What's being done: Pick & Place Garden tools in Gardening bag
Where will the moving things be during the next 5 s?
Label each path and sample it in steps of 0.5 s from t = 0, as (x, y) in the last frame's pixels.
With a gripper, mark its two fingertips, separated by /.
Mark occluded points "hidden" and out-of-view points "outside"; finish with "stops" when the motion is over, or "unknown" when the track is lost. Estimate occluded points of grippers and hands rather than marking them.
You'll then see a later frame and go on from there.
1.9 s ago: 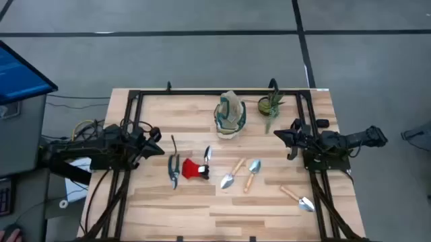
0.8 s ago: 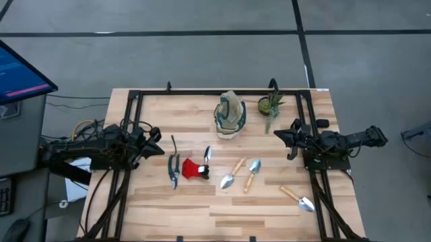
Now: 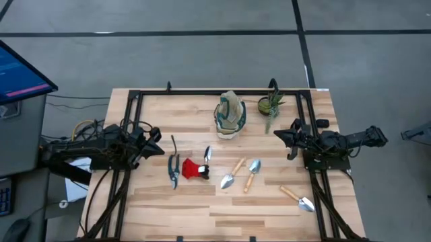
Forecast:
red and black glove: (195, 169) (195, 169) (195, 169) (195, 169) (195, 169) (195, 169) (194, 169) (195, 167) (199, 135) (207, 105) (219, 105)
robot's left gripper: (165, 152)/(165, 153) (166, 146)/(166, 146) (159, 123)/(159, 123) (183, 124)/(182, 127) (197, 157)/(194, 165) (200, 167)/(194, 179) (196, 164)/(192, 177) (194, 165)/(192, 174) (200, 141)/(201, 143) (217, 96)/(218, 97) (233, 104)/(235, 105)

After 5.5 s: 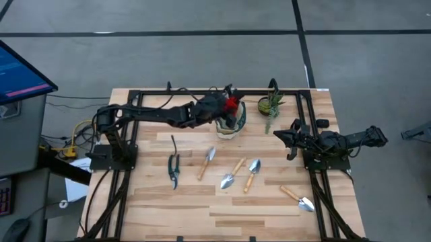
red and black glove: (232, 105) (230, 110) (228, 116) stops
narrow trowel with wooden handle: (207, 163) (207, 163) (207, 163) (207, 163) (207, 163) (207, 163) (206, 164) (216, 144) (203, 108) (205, 110) (207, 115)
robot's left gripper: (233, 103)/(238, 108) (230, 102)/(239, 112) (195, 129)/(203, 140) (198, 150)/(206, 161) (199, 158)/(206, 168) (194, 165)/(201, 174) (197, 168)/(198, 170) (206, 153)/(207, 154) (206, 117)/(207, 118) (207, 117)/(207, 118) (210, 125)/(210, 126)
robot's right gripper: (274, 132)/(274, 132) (274, 132)/(274, 132) (274, 132)/(274, 132) (274, 132)/(274, 132) (274, 131)/(274, 131) (274, 131)/(274, 131) (274, 131)/(274, 131) (274, 132)/(274, 132) (274, 132)/(274, 132) (288, 118)/(288, 118) (261, 116)/(264, 109)

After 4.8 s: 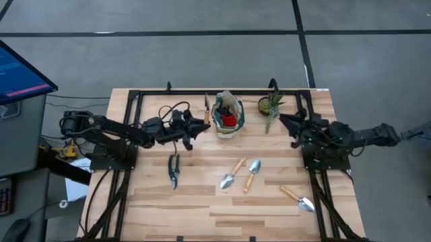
narrow trowel with wooden handle: (207, 111) (208, 120) (208, 123) (207, 122) (206, 122) (206, 123) (208, 115) stops
robot's left gripper: (210, 122)/(210, 124) (211, 129)/(211, 131) (210, 131)/(210, 133) (210, 130)/(210, 132) (210, 130)/(210, 132) (210, 130)/(210, 132) (211, 128)/(211, 134) (208, 130)/(210, 137) (200, 121)/(201, 121) (203, 121)/(203, 121) (206, 120)/(206, 120)
robot's right gripper: (278, 117)/(279, 114) (230, 115)/(232, 105) (210, 123)/(208, 112) (213, 126)/(209, 115) (206, 131)/(203, 121) (205, 126)/(203, 122) (206, 118)/(205, 116) (211, 111)/(210, 108) stops

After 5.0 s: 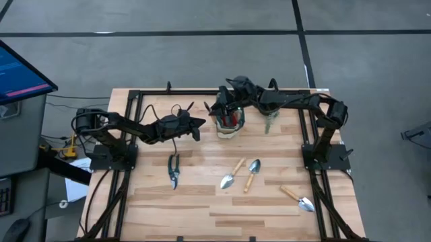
narrow trowel with wooden handle: (210, 112) (212, 113) (212, 115) (212, 116) (212, 122) (210, 134) (210, 138) (210, 128) (209, 123) (208, 122) (206, 120)
robot's left gripper: (206, 120)/(206, 120) (206, 120)/(206, 120) (206, 120)/(206, 120) (206, 120)/(206, 120) (206, 120)/(206, 120) (195, 112)/(195, 112) (191, 115)/(191, 116) (198, 118)/(199, 128) (204, 111)/(206, 124) (207, 115)/(208, 123) (207, 115)/(209, 125)
robot's right gripper: (209, 113)/(208, 111) (210, 113)/(209, 111) (210, 117)/(210, 115) (212, 118)/(211, 115) (210, 123)/(210, 120) (210, 144)/(210, 142) (210, 131)/(209, 128) (207, 126)/(207, 123) (206, 125)/(206, 122) (206, 125)/(205, 122) (203, 122)/(202, 119)

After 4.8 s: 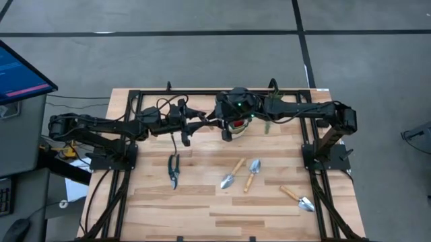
narrow trowel with wooden handle: (207, 122) (205, 119) (204, 117) (203, 117) (202, 115) (206, 112) (212, 108) (213, 106) (212, 106) (212, 109) (211, 111)
robot's left gripper: (207, 114)/(208, 122) (207, 115)/(209, 128) (206, 111)/(208, 123) (207, 114)/(208, 119) (207, 116)/(208, 119) (205, 108)/(206, 110) (215, 107)/(215, 108) (217, 108)/(218, 110) (217, 105)/(218, 106) (219, 108)/(220, 110) (219, 110)/(220, 111)
robot's right gripper: (204, 124)/(204, 121) (203, 115)/(202, 112) (201, 119)/(201, 116) (201, 120)/(201, 117) (200, 122)/(199, 119) (201, 110)/(200, 99) (239, 91)/(238, 80) (247, 97)/(246, 89) (245, 101)/(244, 93) stops

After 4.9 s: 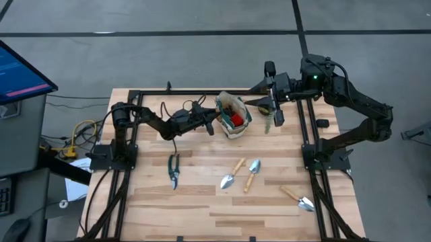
wide trowel with wooden handle: (298, 199) (298, 199) (298, 199) (298, 199) (298, 199) (298, 199) (298, 199) (298, 199) (298, 199) (297, 199) (281, 147)
robot's left gripper: (219, 110)/(220, 111) (218, 109)/(222, 114) (214, 108)/(220, 117) (202, 105)/(208, 115) (179, 114)/(185, 122) (168, 144)/(175, 151) stops
robot's right gripper: (245, 102)/(244, 95) (245, 102)/(244, 95) (245, 103)/(244, 96) (258, 104)/(260, 99) (272, 136)/(276, 131) (269, 156)/(275, 150) (277, 185)/(281, 178) (286, 194)/(291, 188) (287, 199)/(291, 192) (286, 193)/(287, 191) (257, 148)/(259, 146)

